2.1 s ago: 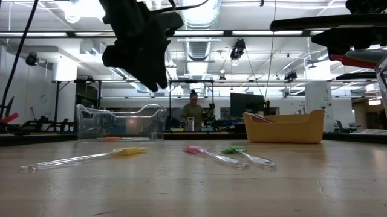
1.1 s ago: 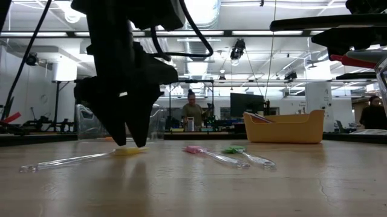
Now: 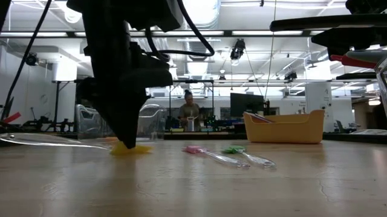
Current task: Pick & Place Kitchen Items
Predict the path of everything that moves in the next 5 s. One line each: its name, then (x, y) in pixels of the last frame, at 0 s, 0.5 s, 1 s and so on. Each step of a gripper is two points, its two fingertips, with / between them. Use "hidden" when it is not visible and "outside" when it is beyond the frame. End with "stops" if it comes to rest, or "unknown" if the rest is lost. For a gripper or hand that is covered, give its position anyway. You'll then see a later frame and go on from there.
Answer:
yellow spatula with clear handle: (74, 145) (77, 154) (77, 154) (82, 154) (89, 154) (96, 154) (102, 154) (104, 151) (108, 133) (125, 98) (131, 98)
robot's left gripper: (129, 146)/(130, 147) (131, 142)/(131, 142) (107, 132)/(113, 132) (97, 147)/(108, 151) (109, 158)/(111, 159) (125, 143)/(126, 143) (125, 140)/(136, 142) (128, 154)/(139, 155) (135, 151)/(136, 151) (145, 95)/(146, 96) (136, 97)/(138, 98)

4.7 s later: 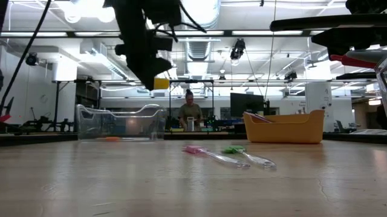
yellow spatula with clear handle: (136, 85) (128, 107) (127, 120) (126, 137) stops
pink spatula with clear handle: (216, 157) (216, 157) (216, 157) (216, 157) (216, 157) (216, 157) (212, 157) (152, 153) stops
robot's left gripper: (148, 88)/(150, 89) (135, 100)/(137, 102) (134, 110)/(136, 111) (137, 106)/(143, 110) (170, 97)/(180, 94) (212, 107)/(227, 98) (209, 153)/(221, 149) (179, 136)/(184, 135) (181, 117)/(191, 115) (178, 129)/(195, 129) (177, 147)/(192, 151)

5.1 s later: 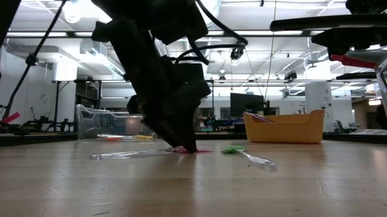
pink spatula with clear handle: (152, 153) (153, 152) (154, 151) (154, 150) (155, 148) (154, 148) (150, 146) (146, 143) (133, 114) (125, 97) (125, 105)
robot's left gripper: (174, 148)/(188, 152) (169, 167)/(173, 169) (179, 150)/(179, 150) (193, 119)/(200, 118) (181, 148)/(191, 153) (176, 166)/(178, 170) (187, 149)/(187, 149) (186, 133)/(186, 133) (175, 114)/(175, 114) (158, 90)/(158, 90) (142, 99)/(142, 99)

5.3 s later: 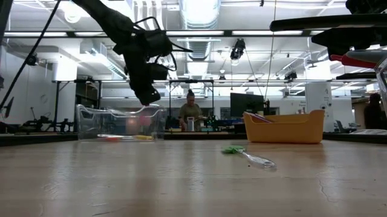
pink spatula with clear handle: (128, 117) (131, 133) (131, 136) stops
green spatula with clear handle: (249, 157) (249, 157) (249, 157) (253, 156) (257, 154) (242, 152) (229, 150) (229, 150) (229, 150) (236, 143) (199, 120)
robot's left gripper: (145, 101)/(145, 102) (153, 94)/(157, 96) (193, 88)/(206, 81) (219, 126)/(243, 120) (208, 152)/(232, 153) (209, 154)/(210, 154) (195, 106)/(198, 106) (196, 137)/(210, 141) (193, 150)/(205, 156) (195, 167)/(196, 168) (170, 127)/(171, 127)

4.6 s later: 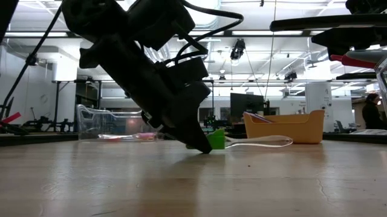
green spatula with clear handle: (238, 142) (189, 115) (154, 84) (132, 105) (130, 116) (127, 126) (126, 133) stops
robot's left gripper: (196, 163)/(197, 164) (162, 114)/(163, 115) (135, 82)/(136, 82) (116, 99)/(117, 100) (117, 98)/(121, 102) (126, 87)/(130, 89) (158, 61)/(158, 61) (125, 46)/(125, 46) (100, 41)/(100, 41) (91, 48)/(90, 48) (91, 55)/(90, 54)

